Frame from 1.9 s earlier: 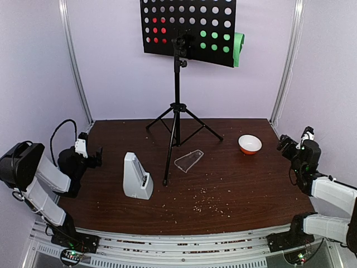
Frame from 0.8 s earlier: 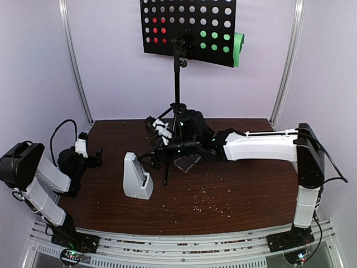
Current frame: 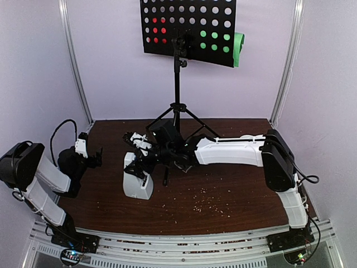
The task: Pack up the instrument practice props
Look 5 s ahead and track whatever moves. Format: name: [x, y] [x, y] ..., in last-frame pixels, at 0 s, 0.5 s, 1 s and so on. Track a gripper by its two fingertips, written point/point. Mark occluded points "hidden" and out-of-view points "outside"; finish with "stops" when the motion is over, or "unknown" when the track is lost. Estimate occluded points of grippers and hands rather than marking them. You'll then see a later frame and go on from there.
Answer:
white metronome: [137, 178] [139, 184] [170, 195] [179, 189] [188, 183] [194, 179] stops
left gripper: [102, 147]/[100, 151] [102, 147]/[100, 151] [85, 136]/[84, 139] [100, 134]/[99, 137] [117, 133]/[116, 136] [141, 140]/[140, 142] [169, 162]/[168, 165] [182, 172]/[181, 176] [183, 173]/[182, 176] [183, 170]/[182, 174] [161, 130]/[159, 132]
right gripper: [124, 170]/[134, 165] [126, 179]/[136, 174] [157, 188]/[168, 181] [167, 184]/[178, 179] [177, 180]/[188, 176] [197, 159]/[199, 148] [215, 168]/[212, 158] [213, 181]/[212, 175] [206, 183]/[206, 177] [199, 189]/[201, 184] [206, 174]/[207, 171]

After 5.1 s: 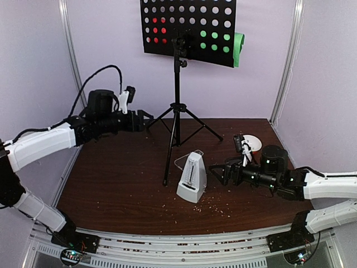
left gripper: [153, 117]/[152, 118] [141, 110]/[139, 112] [139, 122]/[137, 123] stops
right gripper: [209, 169]/[210, 166] [193, 160]/[194, 158] [184, 168]/[185, 166] [183, 175]/[184, 173] [185, 174]/[187, 173] [186, 172]/[188, 171] [188, 172]/[190, 171] stops

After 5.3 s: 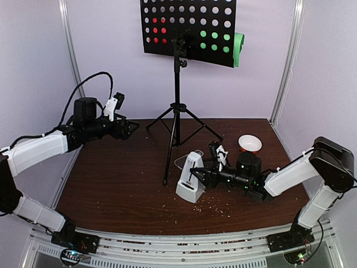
left gripper: [140, 124]/[138, 125] [140, 124]/[138, 125] [145, 128]/[143, 130] [170, 154]/[169, 156] [187, 171]/[186, 173] [192, 171]/[191, 173] [193, 172]/[191, 174] [192, 171]/[191, 173] [192, 171]/[191, 172] [189, 165]/[187, 167] [185, 172]/[184, 174]
right gripper: [190, 170]/[191, 169] [187, 170]/[189, 168] [193, 164]/[194, 162] [222, 141]/[224, 138] [240, 138]/[242, 135] [240, 138]/[242, 136] [238, 139]/[241, 137] [238, 140]/[240, 137] [238, 139]/[240, 136] [236, 144]/[238, 141] [218, 170]/[219, 168]

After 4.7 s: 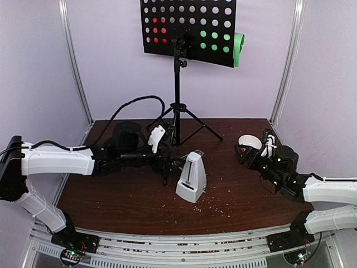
white metronome: [192, 179] [192, 179] [192, 179] [192, 179] [190, 178] [187, 178] [183, 180] stops
clear plastic metronome cover: [189, 161] [189, 161] [189, 161] [189, 161] [189, 161] [189, 161] [189, 161] [189, 161] [189, 161] [191, 162] [201, 166]
left gripper: [186, 161]/[184, 163] [185, 177]/[184, 179] [187, 178]/[188, 180] [184, 178]/[188, 186] [179, 179]/[187, 193] [171, 169]/[178, 184] [156, 138]/[156, 144] [139, 122]/[137, 124] [133, 121]/[130, 122] [134, 124]/[132, 125] [135, 126]/[133, 127]
right gripper: [234, 147]/[237, 145] [211, 181]/[212, 178] [208, 180]/[209, 178] [205, 181]/[206, 178] [202, 181]/[203, 177] [202, 176]/[203, 172] [208, 162]/[207, 159] [202, 160]/[202, 153] [196, 162]/[197, 154] [196, 162]/[197, 155] [202, 165]/[203, 160]

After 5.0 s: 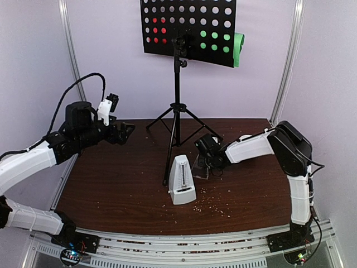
clear plastic metronome cover: [201, 166] [213, 167] [231, 153] [238, 148] [239, 148] [238, 148] [237, 147] [235, 146] [221, 131] [213, 121] [214, 118]
left gripper: [135, 126]/[133, 127] [133, 126]/[131, 127] [196, 143]/[193, 145] [228, 150]/[226, 153] [233, 151]/[231, 154] [233, 152]/[231, 155] [232, 153]/[231, 155] [230, 151]/[229, 153] [212, 137]/[211, 140] [200, 128]/[199, 130] [200, 126]/[199, 129]
right gripper: [201, 165]/[202, 160] [214, 164]/[215, 159] [233, 152]/[234, 148] [241, 148]/[242, 144] [241, 148]/[242, 144] [240, 148]/[241, 144] [239, 147]/[240, 143] [241, 145]/[241, 135] [241, 127]/[242, 119] [235, 111]/[237, 106] [226, 107]/[229, 101]

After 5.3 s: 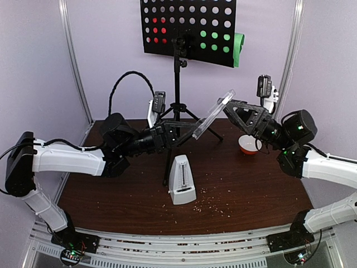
white metronome: [182, 181] [182, 181] [182, 181] [182, 181] [182, 181] [182, 181] [184, 178] [187, 173] [196, 168] stops
clear plastic metronome cover: [213, 115] [213, 115] [212, 117] [213, 128] [215, 141] [215, 143] [217, 143] [220, 144] [224, 144] [228, 150] [220, 162]
left gripper: [200, 124]/[199, 127] [200, 124]/[199, 127] [198, 126]/[196, 131] [185, 146]/[184, 151] [171, 176]/[173, 180] [170, 189]/[177, 200] [173, 183]/[182, 196] [177, 176]/[187, 188] [186, 171]/[198, 184] [185, 171]/[198, 185] [139, 119]/[143, 125]
right gripper: [223, 107]/[225, 100] [213, 106]/[208, 103] [210, 107]/[207, 105] [210, 121]/[209, 118] [212, 136]/[210, 134] [211, 138]/[210, 137] [213, 138]/[212, 136] [216, 137]/[215, 136] [220, 139]/[219, 137] [224, 145]/[223, 143] [213, 159]/[212, 157]

